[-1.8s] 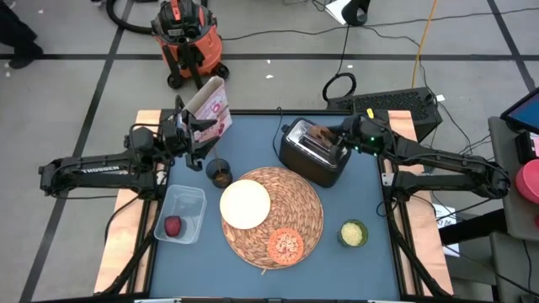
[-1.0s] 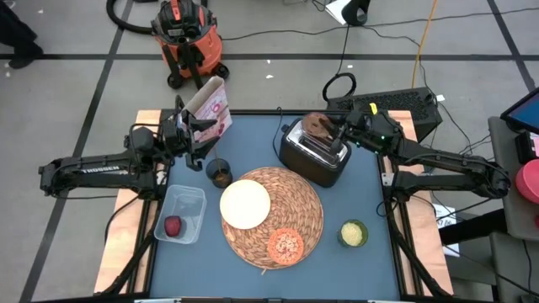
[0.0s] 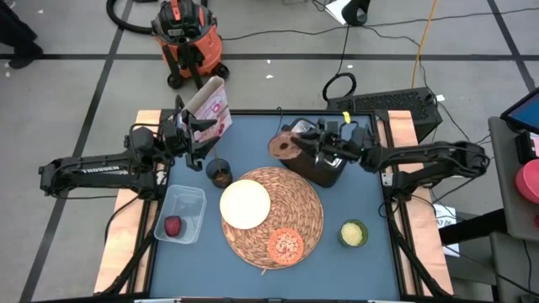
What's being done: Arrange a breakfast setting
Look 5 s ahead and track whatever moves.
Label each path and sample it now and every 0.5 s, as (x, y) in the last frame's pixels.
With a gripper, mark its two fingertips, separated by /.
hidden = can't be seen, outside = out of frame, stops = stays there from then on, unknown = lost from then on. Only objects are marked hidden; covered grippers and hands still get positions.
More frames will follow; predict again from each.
brown bagel slice: (285, 146) (266, 164) (253, 185) (249, 196) (249, 200) (249, 205) stops
robot's right gripper: (291, 137)/(291, 134) (272, 154)/(272, 151) (252, 177)/(252, 173) (248, 191)/(248, 187) (248, 196)/(248, 192) (248, 197)/(248, 194) stops

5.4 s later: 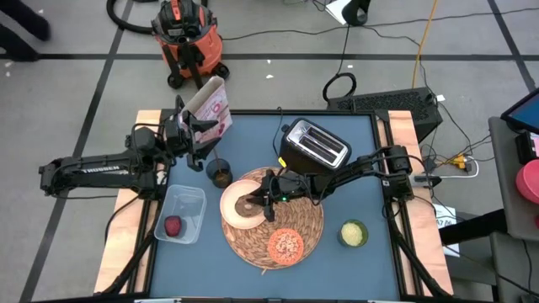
robot's left gripper: (219, 122)/(221, 137) (219, 122)/(221, 137) (219, 123)/(222, 138) (222, 128)/(220, 138) (223, 139)/(224, 148) (208, 177)/(218, 180) (180, 200)/(193, 206) (181, 199)/(195, 206) (169, 206)/(185, 209) (166, 218)/(181, 220) (162, 227)/(178, 229)
robot's right gripper: (246, 200)/(247, 196) (245, 201)/(247, 190) (242, 197)/(244, 184) (247, 192)/(248, 178) (260, 188)/(260, 172) stops

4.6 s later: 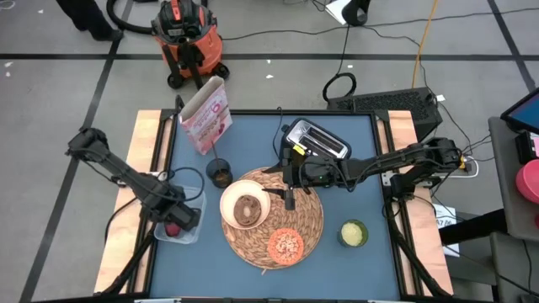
dark red apple: (173, 226) (173, 226) hidden hidden hidden hidden hidden hidden hidden hidden (203, 220)
robot's left gripper: (167, 220)/(183, 222) (161, 227)/(177, 228) (161, 227)/(177, 227) (165, 226)/(180, 226) (165, 227)/(181, 227) (166, 226)/(181, 226) (166, 226)/(181, 226) (167, 226)/(180, 226) (172, 224)/(184, 225) (174, 223)/(184, 227) (196, 221)/(203, 225)

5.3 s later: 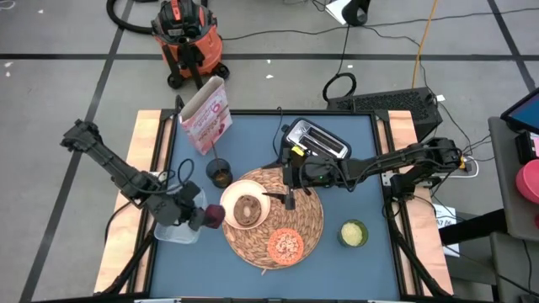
dark red apple: (214, 216) (244, 207) (259, 207) (269, 206) (270, 205) (270, 204) (270, 204) (270, 204) (271, 205) (272, 205) (276, 195)
robot's left gripper: (209, 216)/(215, 221) (240, 206)/(242, 214) (261, 208)/(261, 217) (267, 204)/(267, 212) (268, 202)/(267, 210) (267, 202)/(267, 209) (267, 202)/(267, 210) (267, 203)/(267, 210) (267, 202)/(267, 210) (267, 199)/(268, 210) (260, 201)/(262, 213)
robot's right gripper: (262, 192)/(262, 168) (269, 211)/(259, 187) (281, 212)/(264, 192) (282, 212)/(264, 192) (280, 216)/(262, 197) (278, 215)/(260, 196) (279, 215)/(260, 196) (276, 213)/(263, 199) stops

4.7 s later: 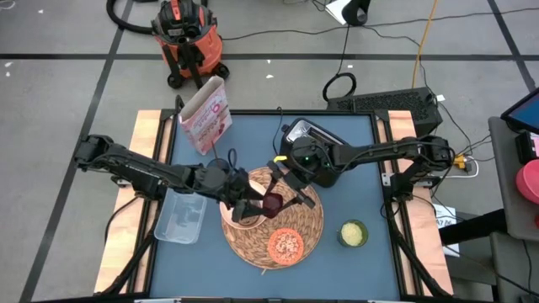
dark red apple: (272, 205) (278, 189) (276, 169) (271, 156) hidden hidden hidden hidden hidden hidden hidden
robot's left gripper: (265, 199)/(266, 212) (254, 201)/(258, 213) (251, 193)/(255, 207) (235, 182)/(237, 195) (229, 177)/(231, 191) stops
robot's right gripper: (276, 213)/(264, 200) (280, 205)/(269, 190) (280, 171)/(277, 154) (267, 165)/(265, 149) (264, 175)/(261, 161) (263, 178)/(260, 165) (264, 180)/(261, 166) (265, 181)/(262, 167) stops

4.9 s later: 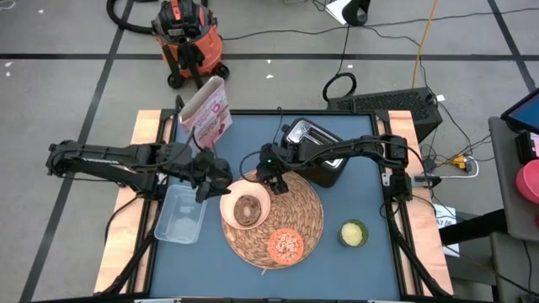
robot's left gripper: (230, 177)/(231, 191) (230, 177)/(231, 191) (230, 177)/(231, 191) (231, 176)/(232, 190) (224, 177)/(231, 183) (199, 171)/(212, 175) (201, 160)/(217, 167) (205, 153)/(222, 157) (211, 151)/(225, 154) (214, 152)/(222, 154) (216, 153)/(220, 153)
robot's right gripper: (265, 184)/(260, 164) (265, 184)/(260, 163) (265, 180)/(260, 159) (269, 172)/(265, 147) (290, 164)/(286, 137) (292, 170)/(288, 144) (279, 171)/(278, 145) stops

